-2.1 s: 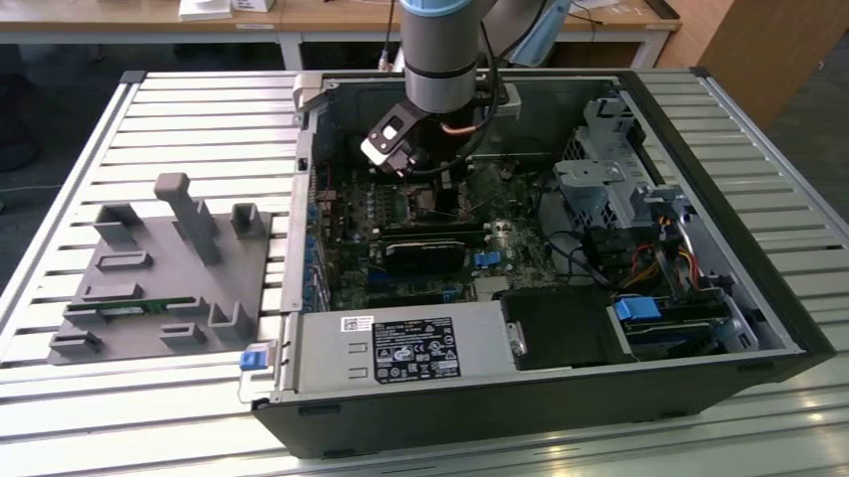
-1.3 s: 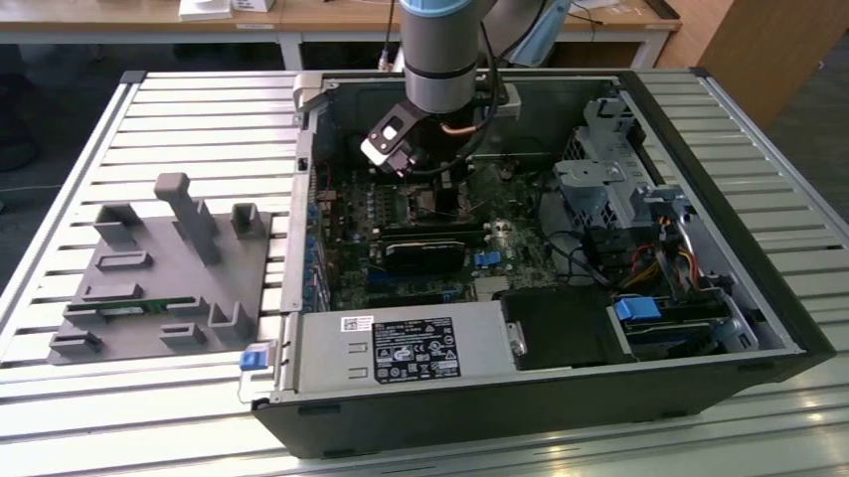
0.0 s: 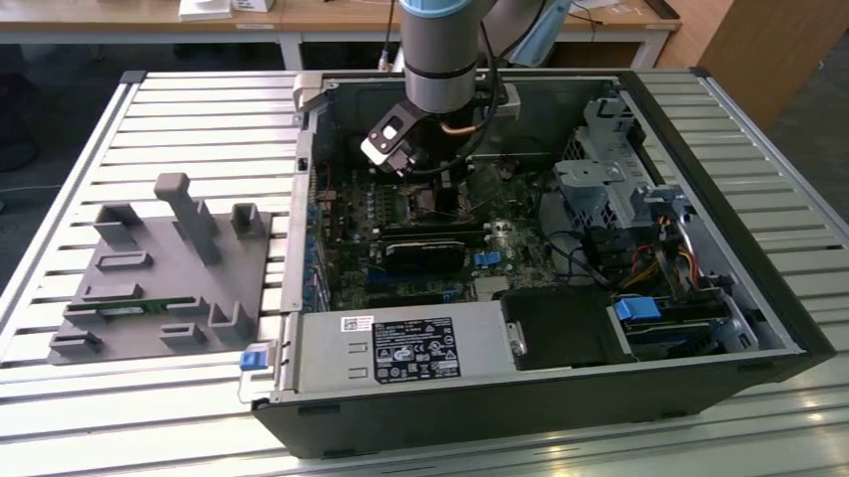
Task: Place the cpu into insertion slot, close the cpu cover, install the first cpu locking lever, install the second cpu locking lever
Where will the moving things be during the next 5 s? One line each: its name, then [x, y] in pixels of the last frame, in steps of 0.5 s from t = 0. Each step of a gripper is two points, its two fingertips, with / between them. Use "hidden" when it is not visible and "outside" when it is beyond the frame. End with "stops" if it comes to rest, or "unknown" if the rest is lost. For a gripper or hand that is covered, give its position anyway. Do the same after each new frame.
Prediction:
gripper: [442, 224]/[438, 197] [442, 221]/[438, 194] [441, 218]/[438, 192] [440, 214]/[438, 199] [439, 209]/[439, 205] [439, 206]/[439, 205] [439, 205]/[439, 204] stops

